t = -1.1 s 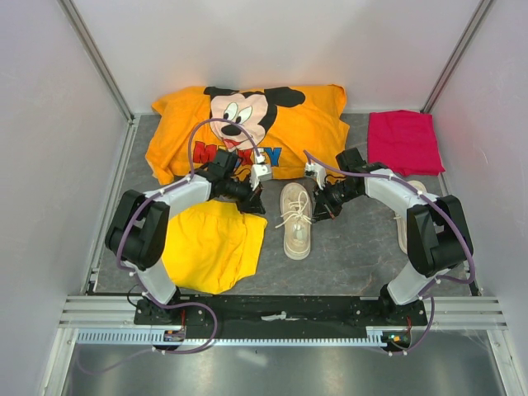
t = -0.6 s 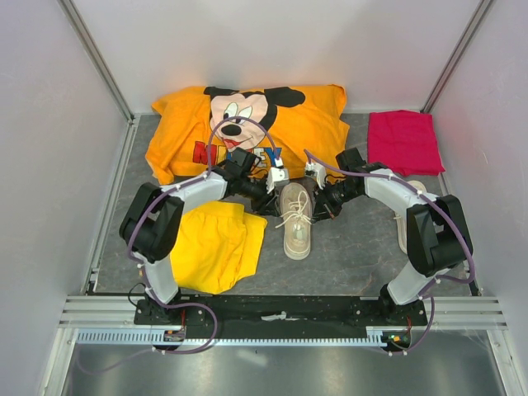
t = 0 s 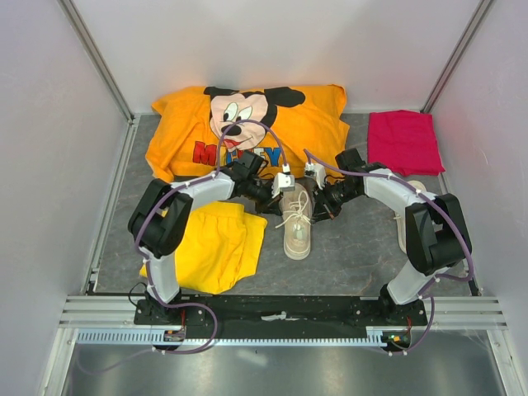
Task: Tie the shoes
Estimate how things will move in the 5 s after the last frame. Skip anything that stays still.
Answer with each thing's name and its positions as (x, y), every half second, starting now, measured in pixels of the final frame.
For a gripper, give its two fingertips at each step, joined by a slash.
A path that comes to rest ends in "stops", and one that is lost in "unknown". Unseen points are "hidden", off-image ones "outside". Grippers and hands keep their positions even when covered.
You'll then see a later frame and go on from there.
robot's left gripper: (282, 214)/(282, 214) (275, 219)/(275, 219) (270, 220)/(270, 220) (289, 205)/(289, 212) (301, 204)/(302, 210) (305, 203)/(306, 209) (302, 208)/(302, 208) (302, 206)/(302, 208) (301, 206)/(302, 207) (302, 206)/(303, 208) (297, 202)/(297, 202)

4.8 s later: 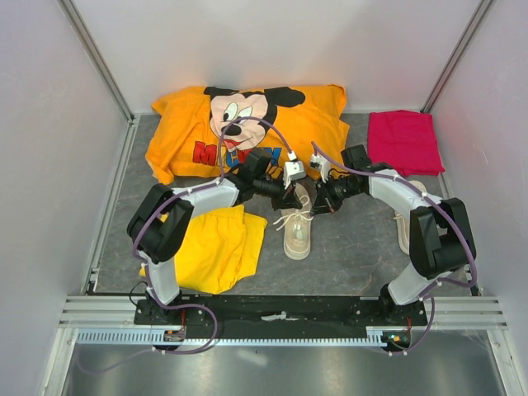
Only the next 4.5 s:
robot's left gripper: (302, 206)/(302, 206) (295, 199)/(295, 199) (292, 200)/(292, 200) (289, 199)/(289, 199) (275, 186)/(275, 186) (273, 180)/(278, 186) (240, 141)/(254, 151) (223, 171)/(239, 179) (219, 180)/(237, 189) (214, 166)/(234, 168)
robot's right gripper: (310, 213)/(310, 213) (313, 215)/(313, 215) (315, 218)/(315, 218) (316, 221)/(316, 221) (321, 230)/(321, 230) (313, 223)/(318, 214) (311, 191)/(316, 186) (311, 213)/(312, 212) (292, 216)/(297, 212) (307, 193)/(321, 182)

